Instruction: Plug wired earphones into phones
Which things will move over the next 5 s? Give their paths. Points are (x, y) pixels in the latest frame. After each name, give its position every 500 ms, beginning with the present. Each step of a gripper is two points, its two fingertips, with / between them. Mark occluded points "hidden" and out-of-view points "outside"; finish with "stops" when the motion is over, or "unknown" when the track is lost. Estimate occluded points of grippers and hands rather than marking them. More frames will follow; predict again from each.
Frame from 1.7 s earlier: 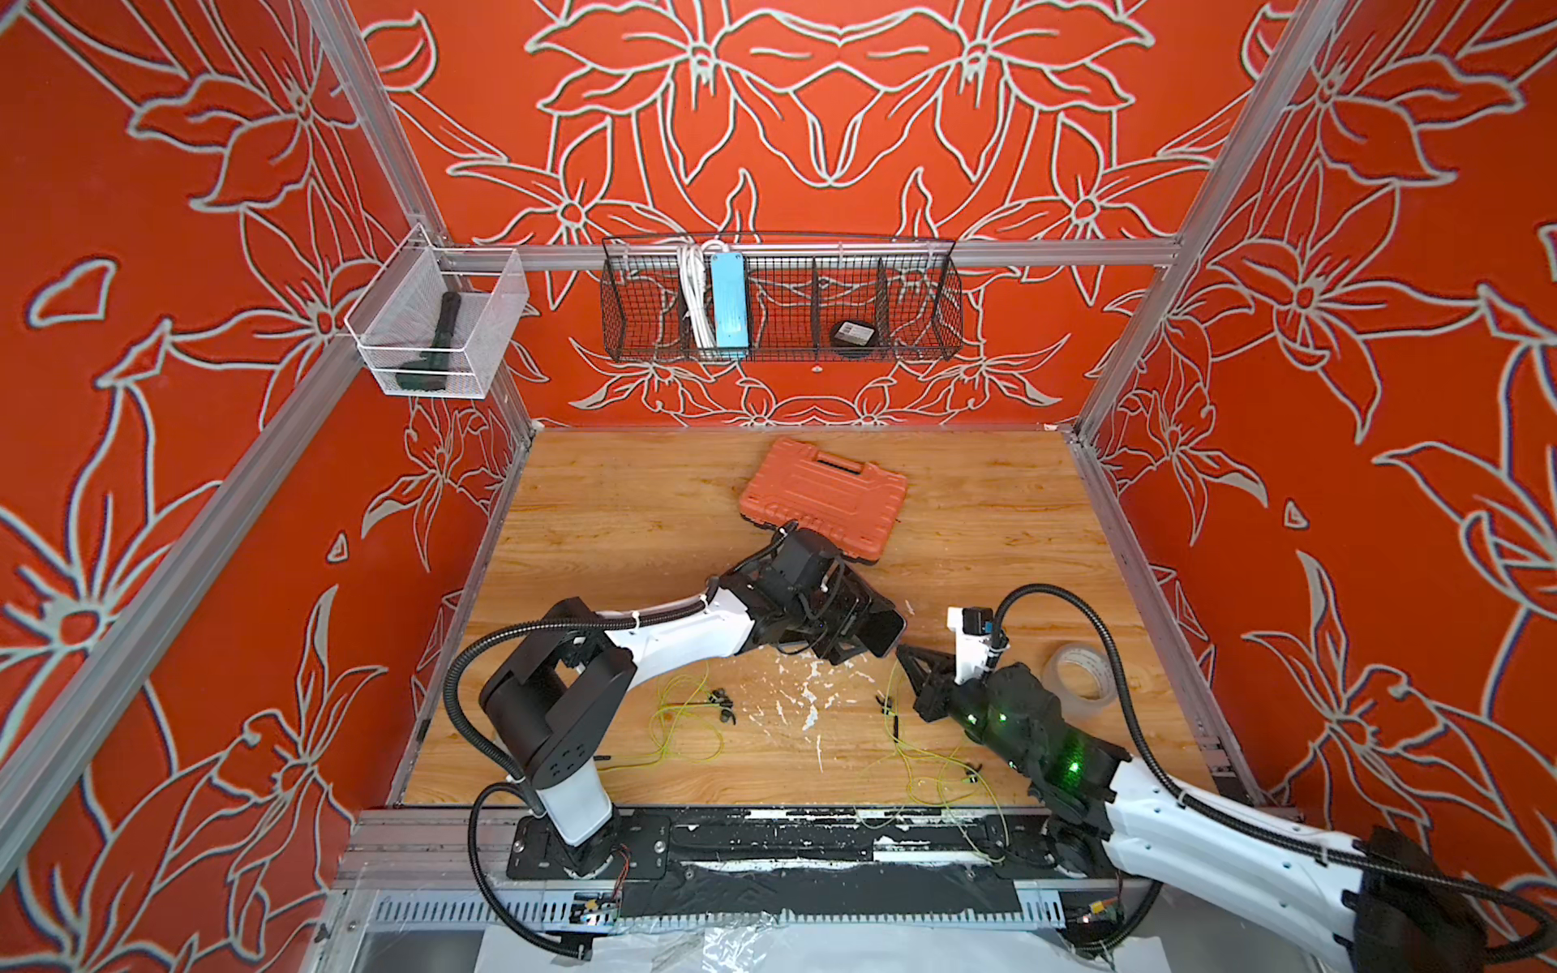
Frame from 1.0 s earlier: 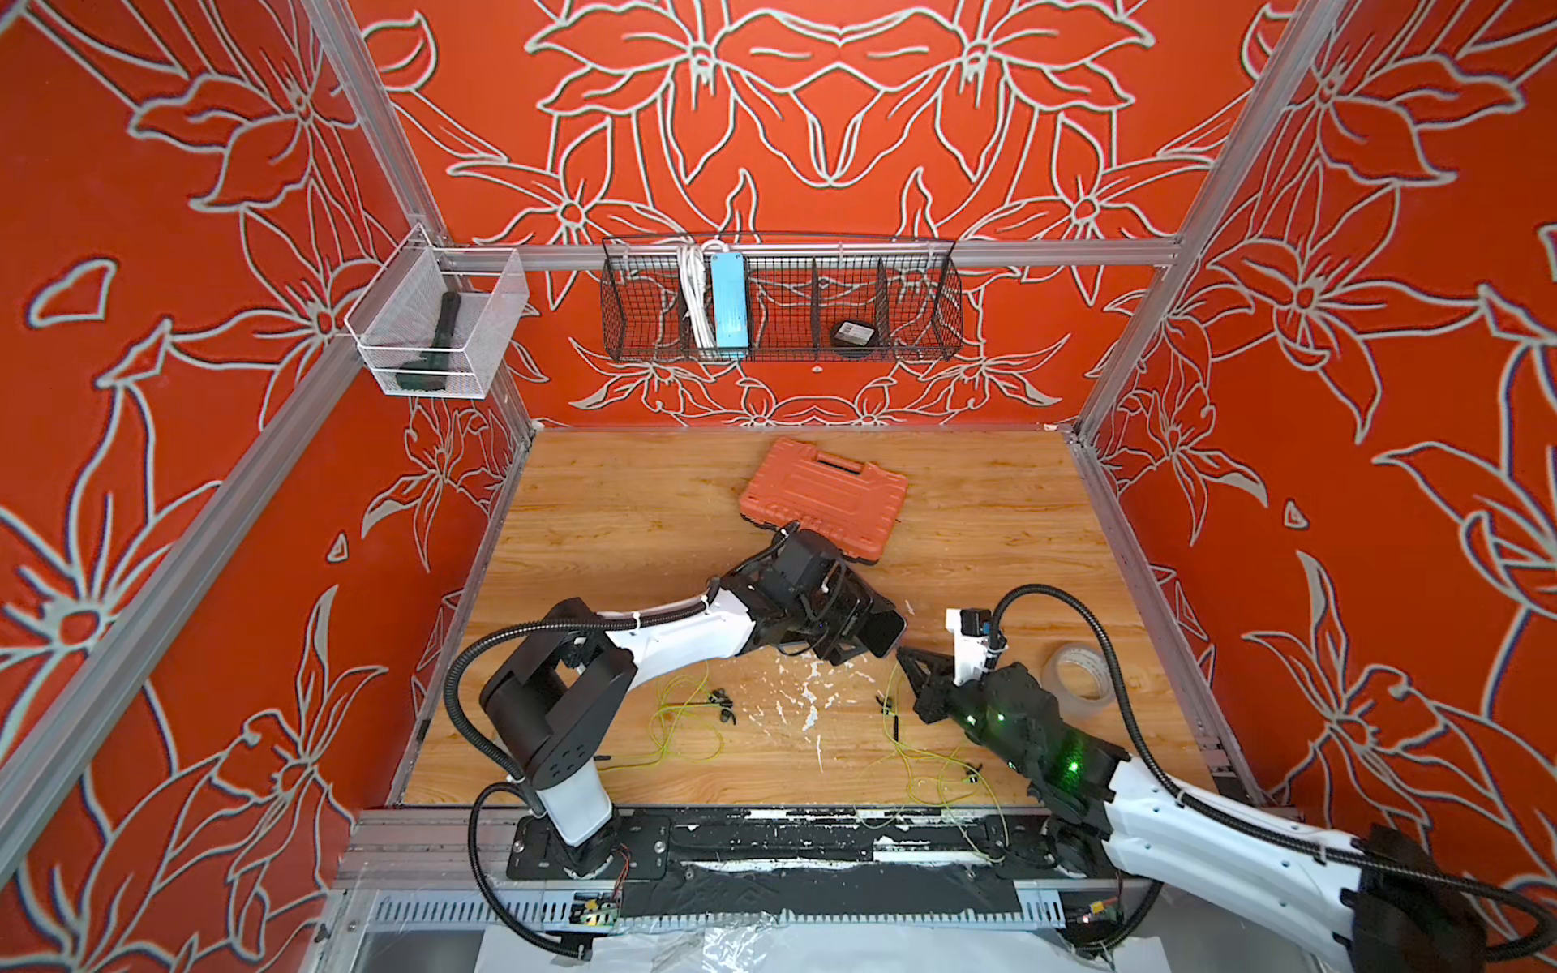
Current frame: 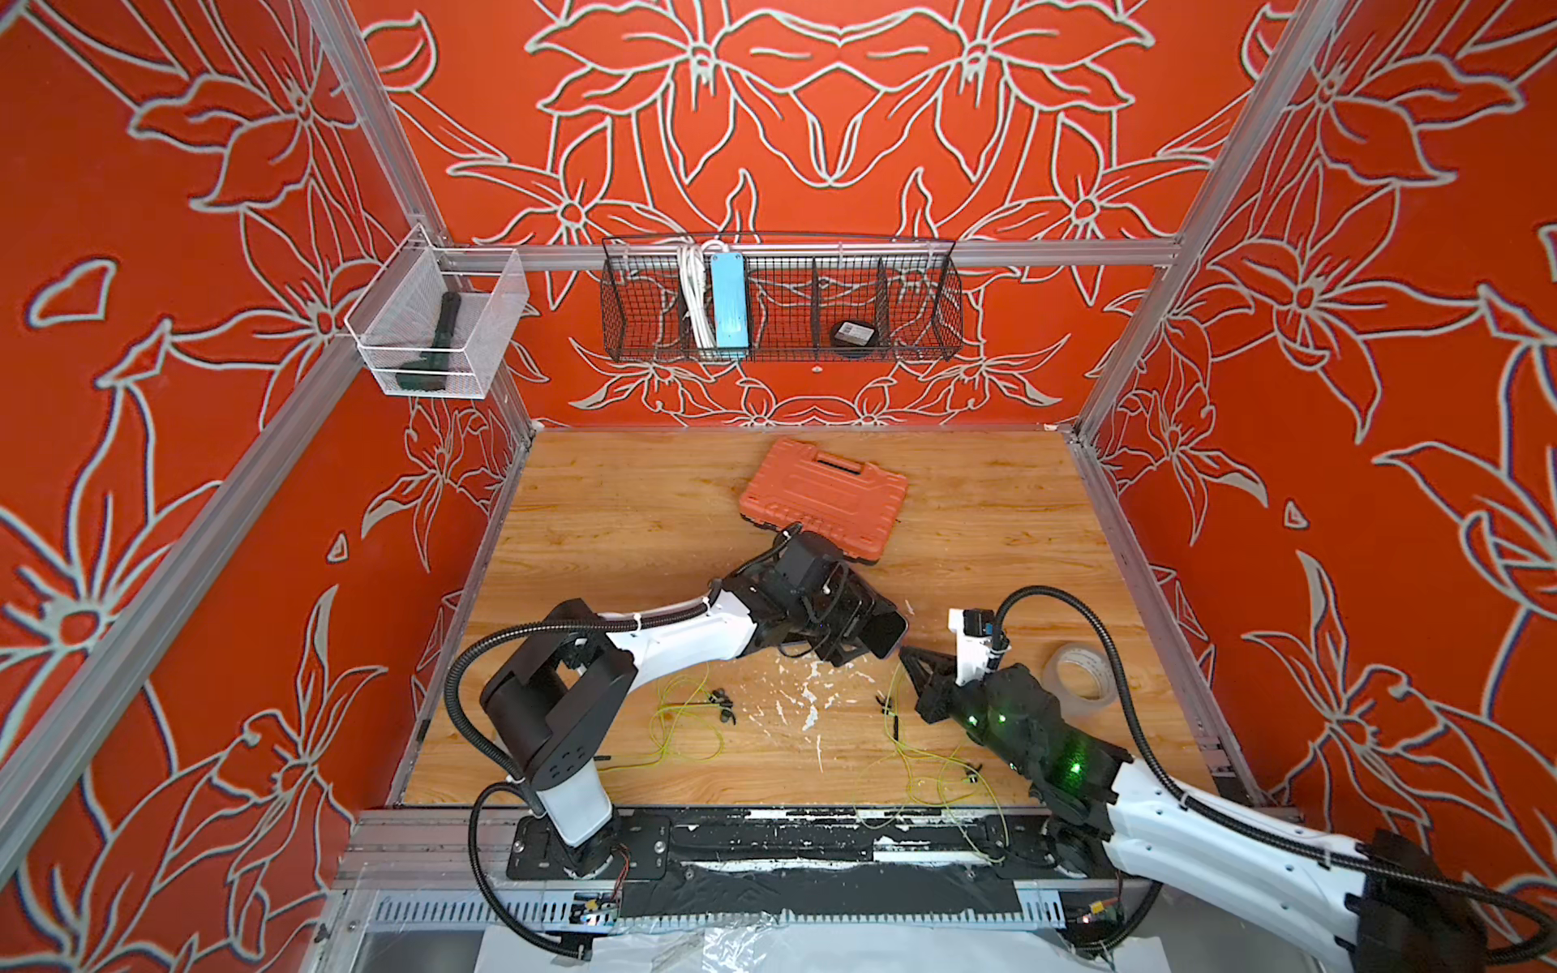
robot's right gripper: (902, 650)/(905, 650) (902, 650)/(905, 649) (903, 646)/(906, 646) (904, 644)/(907, 644) (905, 644)/(908, 644) (902, 641)/(904, 641) (898, 631)/(901, 631) (912, 635)/(915, 635) (912, 640)/(923, 638) (928, 642)/(947, 639) (917, 668)/(924, 668)

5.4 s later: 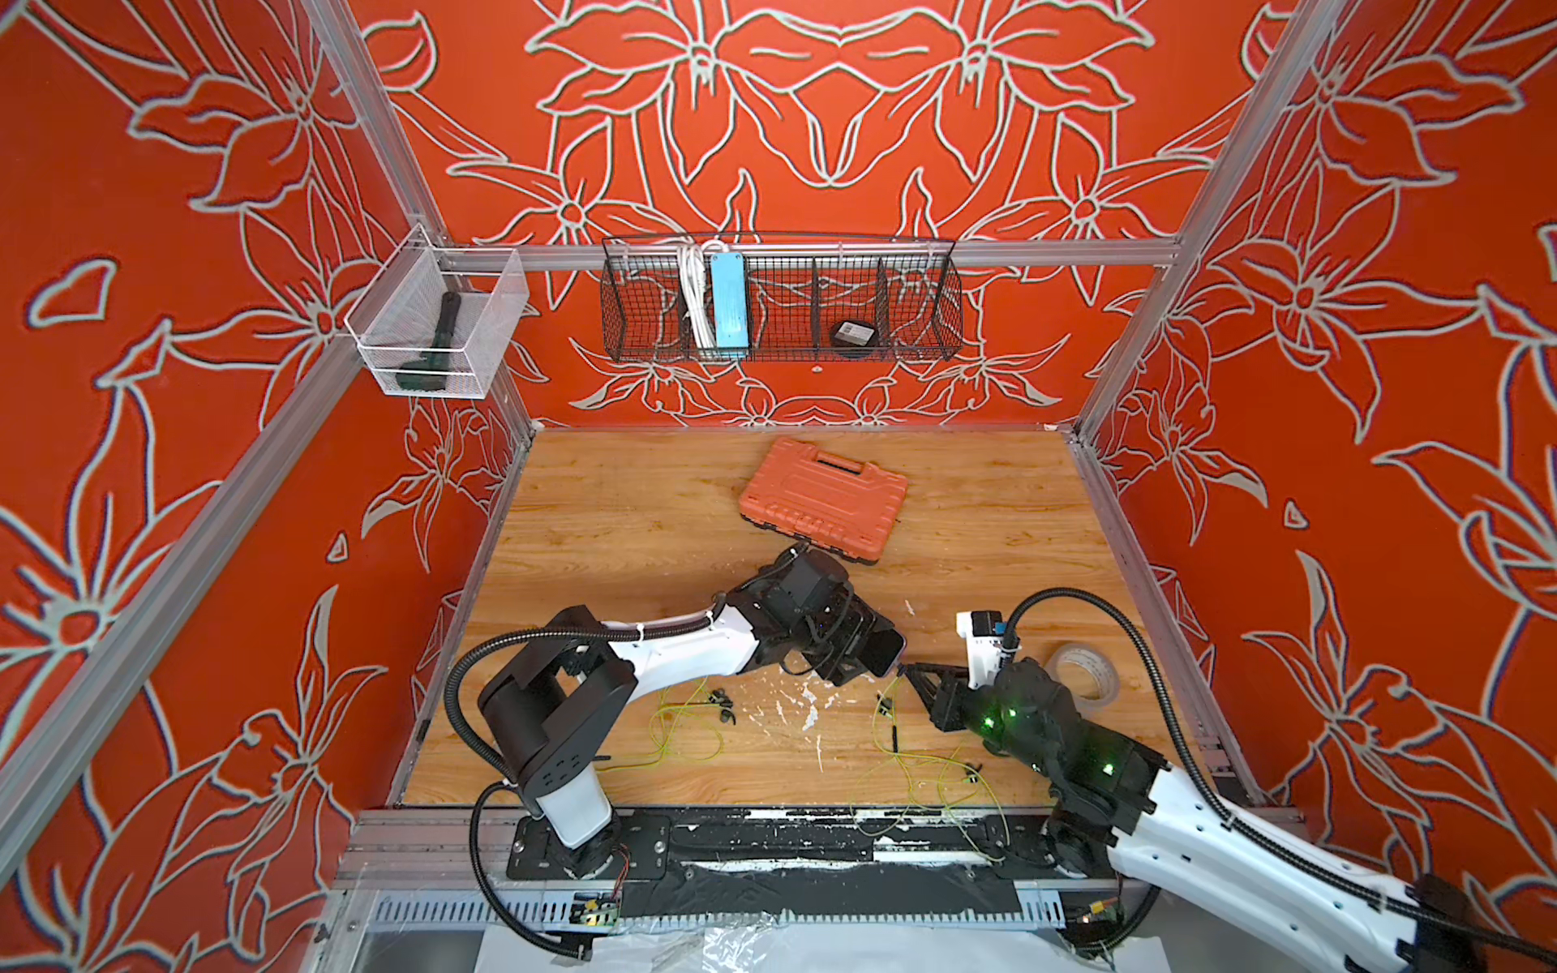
black smartphone: (861, 632) (864, 635) (866, 635) (870, 635) (873, 635) (876, 635) (878, 638) (876, 644) (879, 640) (893, 623) (895, 623)
robot's left gripper: (868, 666)/(891, 628) (869, 668)/(893, 630) (871, 669)/(895, 631) (873, 669)/(898, 633) (880, 669)/(906, 633) (882, 668)/(908, 632) (886, 670)/(911, 634) (876, 671)/(902, 635) (875, 667)/(904, 635) (890, 649)/(920, 621) (870, 645)/(917, 609)
robot's right gripper: (907, 669)/(914, 668) (901, 670)/(908, 670) (901, 670)/(904, 670) (903, 671)/(906, 671) (910, 671)/(912, 671) (912, 668)/(914, 668) (915, 667)/(919, 667) (915, 667)/(944, 667) (956, 658)/(992, 663) (974, 661)/(1012, 668) (970, 655)/(1009, 661)

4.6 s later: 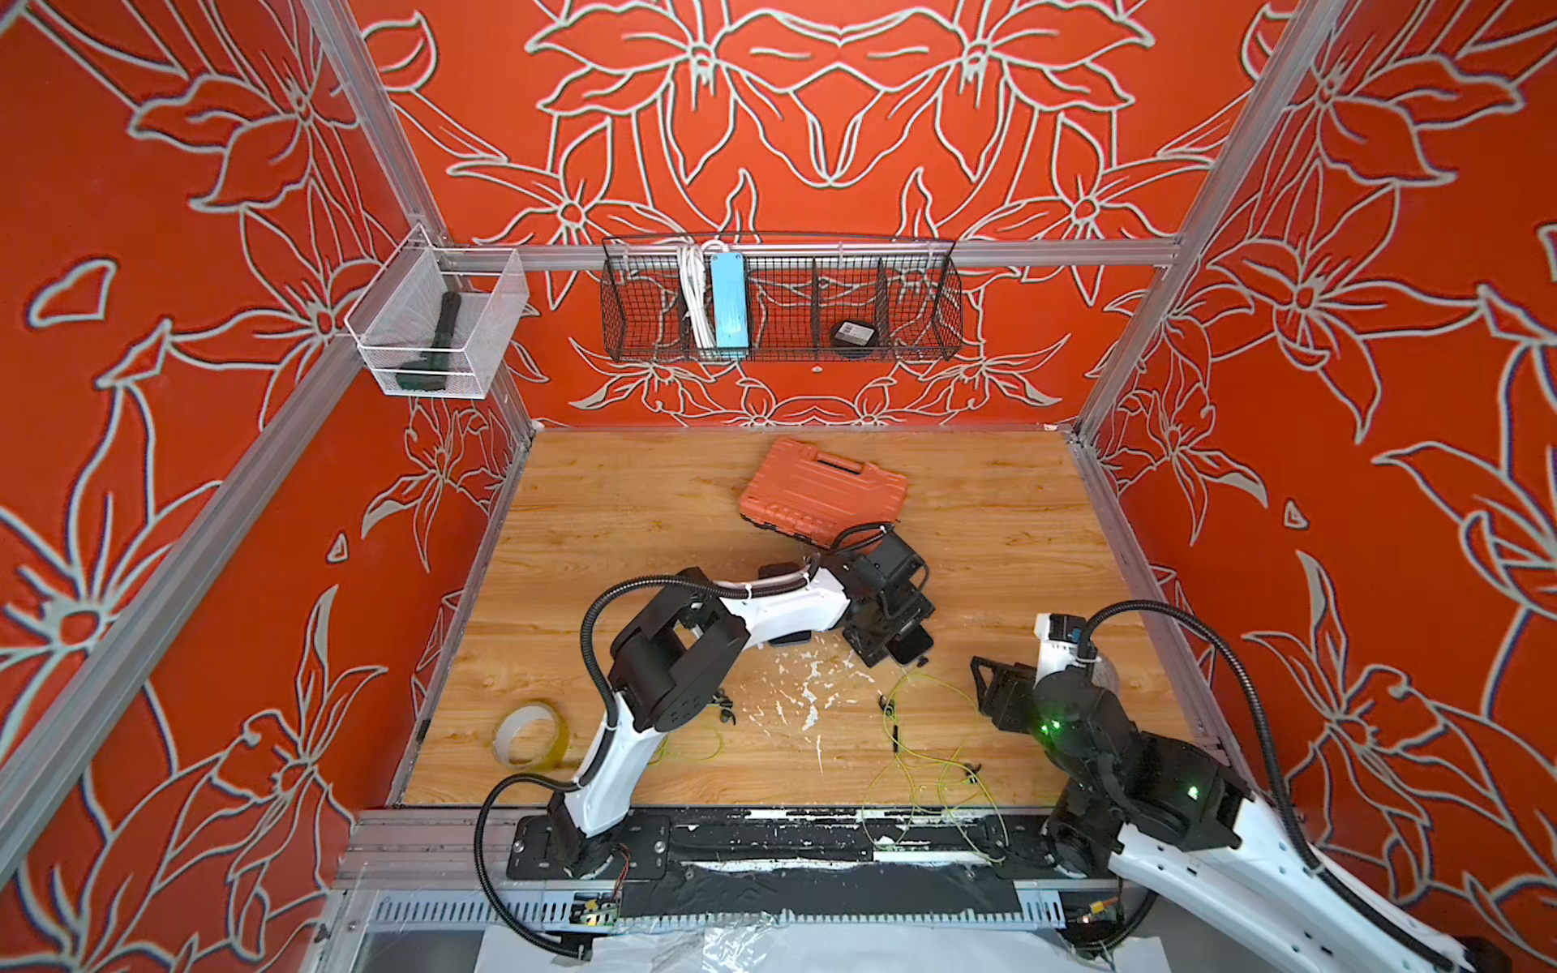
yellow-green wired earphones: (674, 725) (674, 725) (674, 725) (674, 725) (674, 725) (674, 725) (681, 718) (694, 671) (698, 616) (702, 594) (707, 604)
robot's left gripper: (886, 651)/(925, 616) (862, 630)/(913, 596) (634, 679)/(683, 630) (604, 775)/(641, 713) (593, 750)/(622, 690) (606, 780)/(626, 735) (622, 706)/(623, 704) (642, 583)/(643, 582) (694, 538)/(695, 538) (694, 530)/(695, 530) (705, 540)/(706, 540)
robot's right gripper: (974, 660)/(1013, 668) (964, 653)/(1002, 658) (918, 644)/(955, 642) (911, 643)/(947, 638) (914, 646)/(948, 640) (916, 648)/(950, 641) (917, 647)/(950, 640) (865, 632)/(889, 625) (832, 615)/(853, 605) (805, 618)/(828, 607) (772, 645)/(796, 628)

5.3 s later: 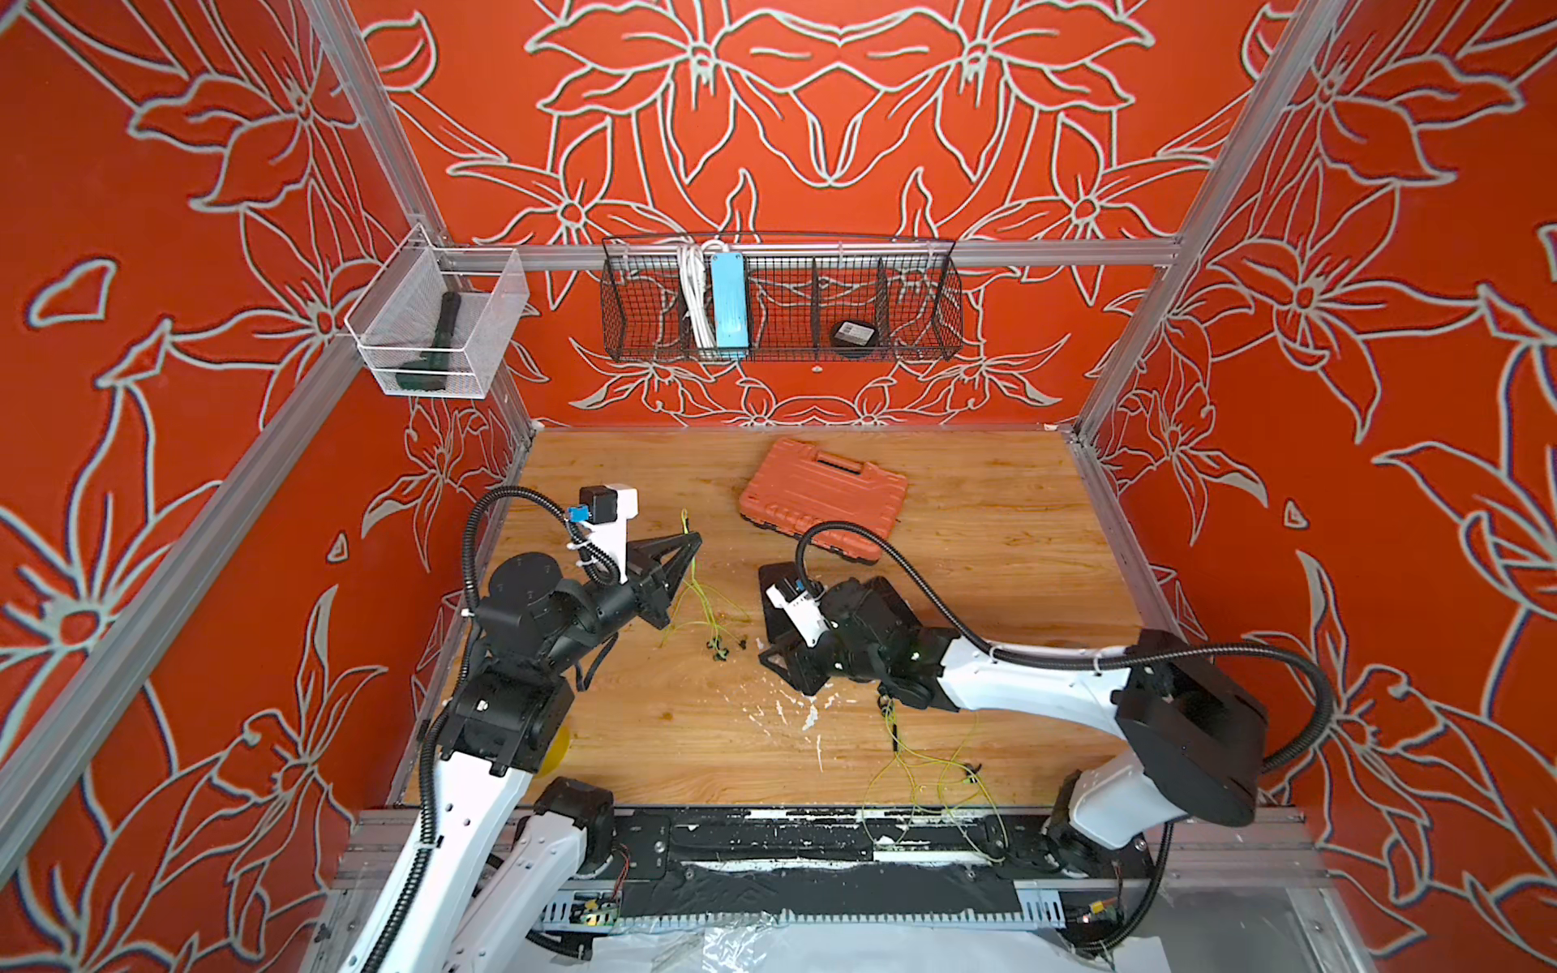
yellow-green wired earphones: (705, 598) (701, 603) (705, 606) (698, 598) (713, 632) (752, 642) (793, 664) (792, 668) (791, 671) (791, 669) (793, 652)
robot's left gripper: (698, 537)/(699, 537) (697, 540)/(698, 540) (696, 541)/(697, 541) (694, 541)/(695, 541) (620, 567)/(660, 559) (635, 548)/(680, 555) (813, 580)/(831, 605) (856, 608)/(870, 632) (876, 638)/(885, 651) (880, 635)/(881, 636) (865, 622)/(865, 624)
robot's right gripper: (760, 659)/(775, 645) (736, 660)/(752, 644) (726, 644)/(733, 637) (722, 637)/(722, 637) (763, 628)/(763, 628) (826, 595)/(827, 594) (879, 616)/(879, 616) (880, 621)/(880, 620) (874, 613)/(874, 612) (889, 616)/(885, 591) (983, 611)/(1018, 575)

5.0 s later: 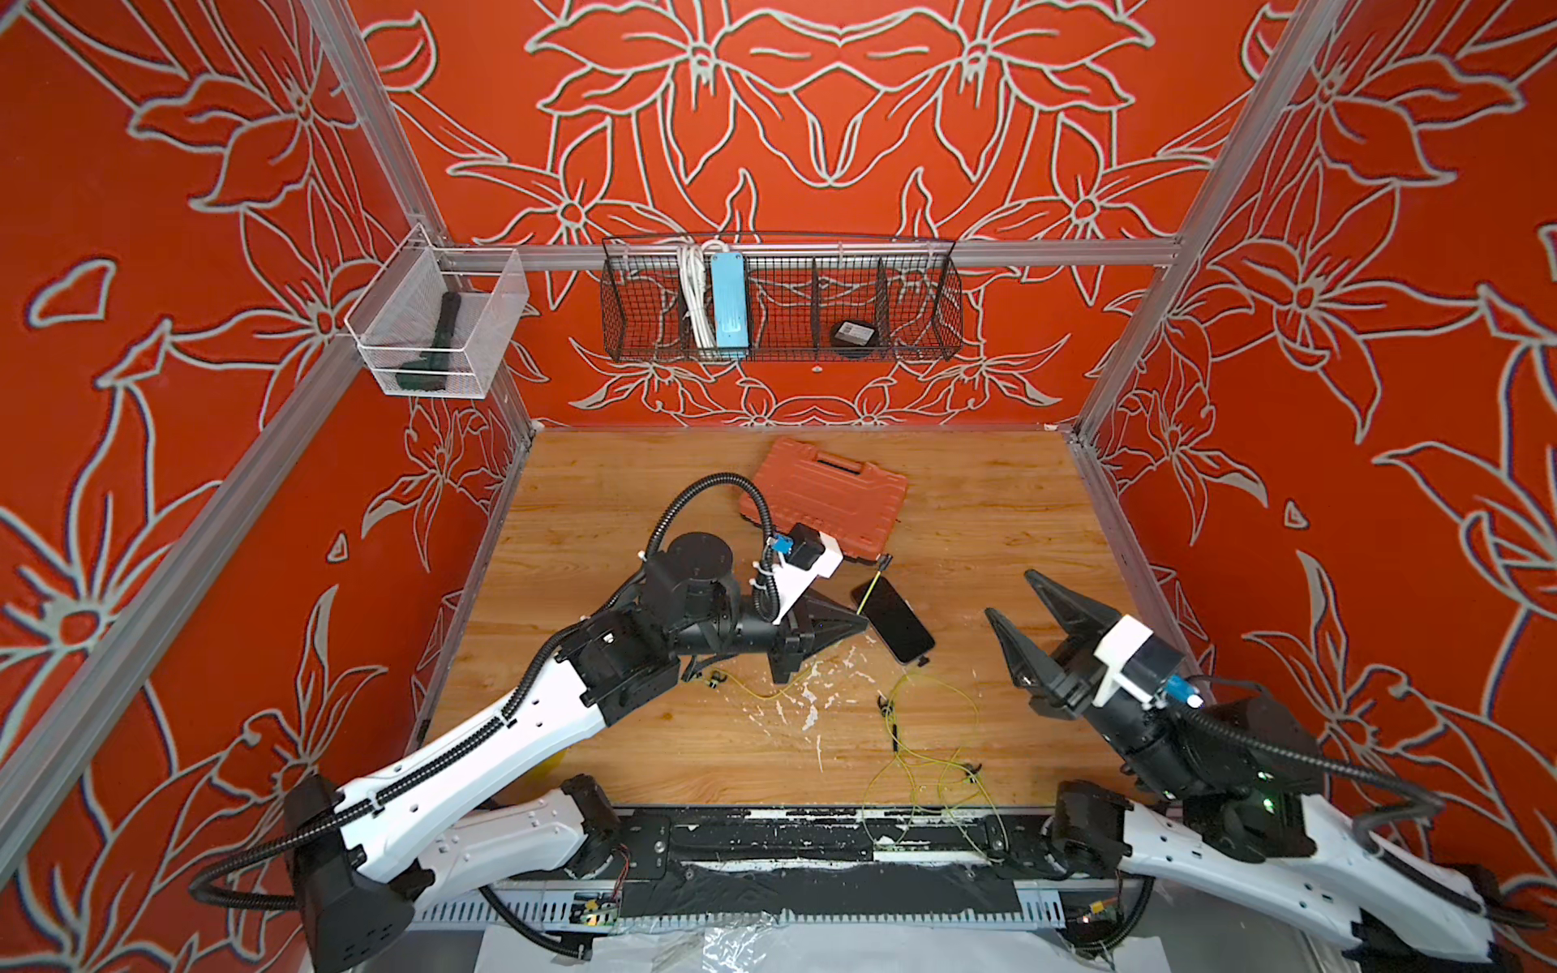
yellow-green wired earphones: (793, 652) (788, 654) (788, 654) (788, 654) (790, 656) (795, 661) (803, 671) (823, 678) (817, 679) (803, 684) (795, 686)
robot's left gripper: (865, 622)/(865, 624) (863, 637)/(863, 639) (864, 643)/(864, 645) (866, 647)/(866, 649) (867, 649)/(867, 650) (858, 615)/(869, 667) (749, 547)/(797, 553) (750, 606)/(804, 599) (764, 622)/(815, 616) stops
robot's right gripper: (983, 611)/(1018, 575) (908, 588)/(913, 561) (903, 588)/(896, 569) (883, 593)/(879, 578) (883, 588)/(881, 581) (886, 588)/(886, 585) (907, 605)/(909, 602) (950, 616)/(954, 615) (934, 624)/(937, 622) (897, 637)/(900, 636) (870, 652)/(873, 651)

